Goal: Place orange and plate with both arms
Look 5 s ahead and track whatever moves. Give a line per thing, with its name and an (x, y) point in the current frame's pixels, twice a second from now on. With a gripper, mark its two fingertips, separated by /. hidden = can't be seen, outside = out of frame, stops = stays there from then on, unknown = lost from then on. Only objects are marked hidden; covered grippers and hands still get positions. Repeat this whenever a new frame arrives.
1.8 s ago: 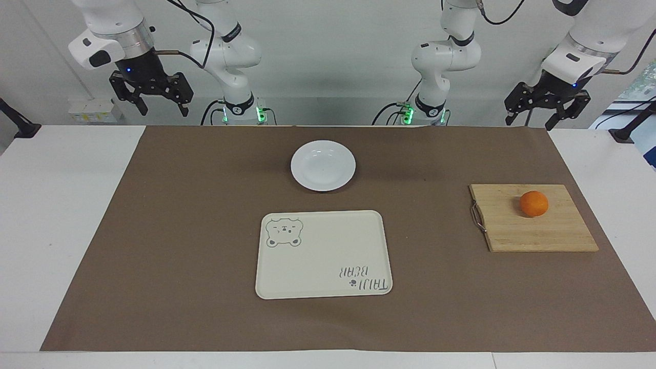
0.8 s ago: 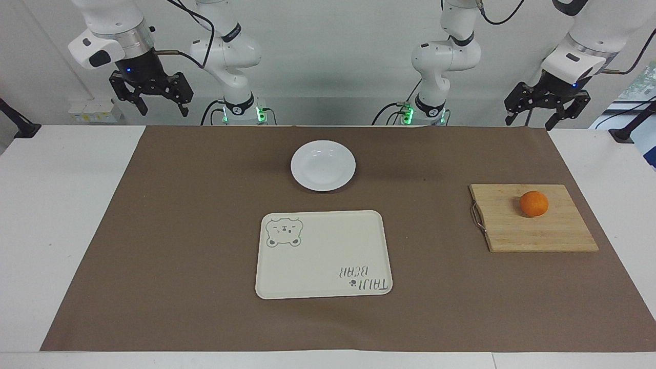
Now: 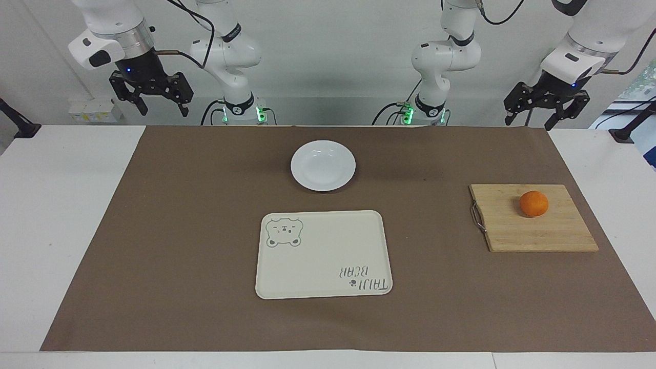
robot's left gripper: (508, 123)/(545, 128) (508, 123)/(545, 128) (507, 123)/(544, 128) (507, 123)/(544, 128) (506, 123)/(543, 128) (506, 123)/(543, 128) (510, 125)/(547, 130) (520, 129)/(559, 134) (557, 150)/(594, 153) (559, 183)/(594, 187) (542, 203)/(573, 208)

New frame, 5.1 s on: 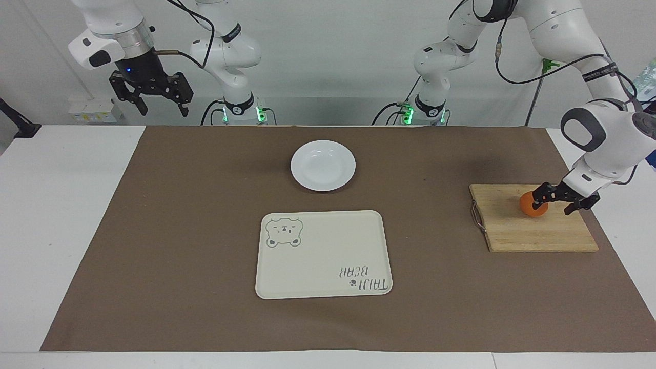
orange: (534, 204) (534, 204) (532, 204) (527, 198) (478, 184) (409, 169) (348, 156) (324, 156) (320, 158) (324, 154) (331, 153)
robot's left gripper: (535, 208)/(564, 212) (521, 201)/(548, 205) (522, 200)/(543, 203) (518, 195)/(541, 200) (472, 174)/(494, 182) (396, 164)/(418, 169) (337, 150)/(357, 155) (311, 152)/(330, 158) (311, 152)/(332, 158) (316, 155)/(343, 161) (362, 166)/(392, 174)

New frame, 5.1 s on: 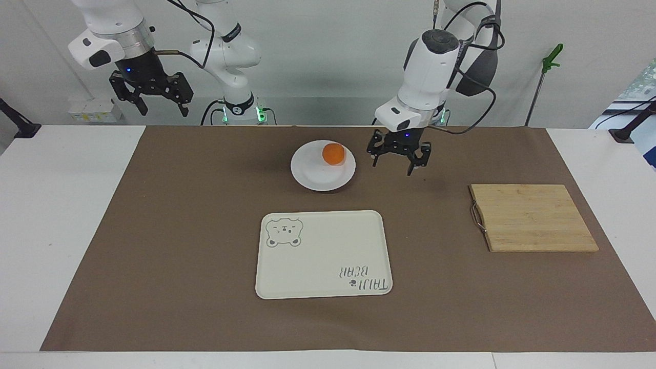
robot's left gripper: (376, 166)/(408, 174) (435, 155)/(470, 164) (482, 135)/(519, 143) (488, 129)/(525, 138) (495, 125)/(533, 131) (503, 126)/(541, 130) stops
robot's right gripper: (147, 113)/(185, 114) (146, 113)/(183, 114) (165, 119)/(199, 116) (212, 151)/(238, 142) (245, 172)/(264, 162) (270, 178)/(284, 165) (291, 178)/(305, 165) (291, 174)/(304, 161) (295, 170)/(305, 161) (302, 166)/(303, 166) (302, 167)/(303, 166)

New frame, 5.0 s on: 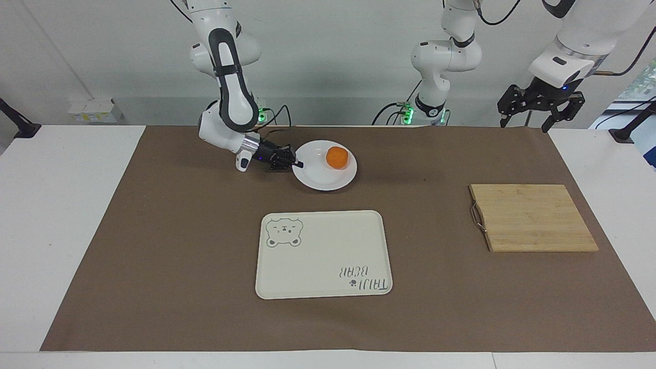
orange: (337, 157) (340, 155) (339, 162) (342, 185) (328, 219) (335, 241) (345, 247) (348, 246) (345, 234) (339, 227) (339, 227)
white plate: (325, 165) (328, 163) (328, 172) (328, 191) (321, 222) (321, 255) (328, 255) (331, 250) (329, 244) stops
robot's right gripper: (302, 167)/(303, 166) (305, 166)/(305, 166) (306, 173)/(306, 172) (303, 190)/(304, 189) (294, 217)/(294, 217) (294, 248)/(294, 248) (303, 251)/(304, 251) (303, 248)/(304, 248) (303, 240)/(304, 240) (274, 247)/(292, 241) (228, 226)/(259, 221)

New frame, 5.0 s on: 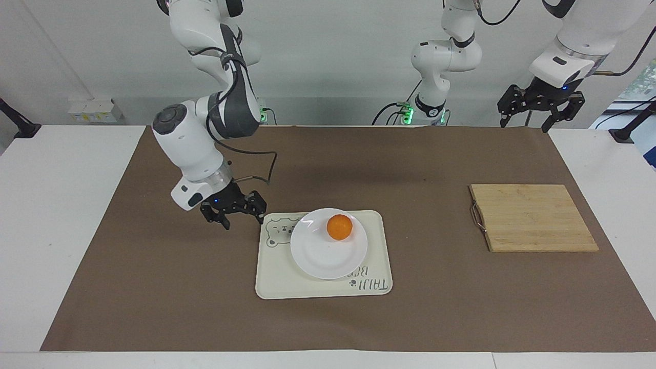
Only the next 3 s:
robot's right gripper: (229, 227)/(260, 222) (181, 181)/(215, 180) (163, 144)/(197, 144) (147, 121)/(183, 124) (145, 111)/(182, 112) (141, 108)/(178, 110) (139, 108)/(176, 110)

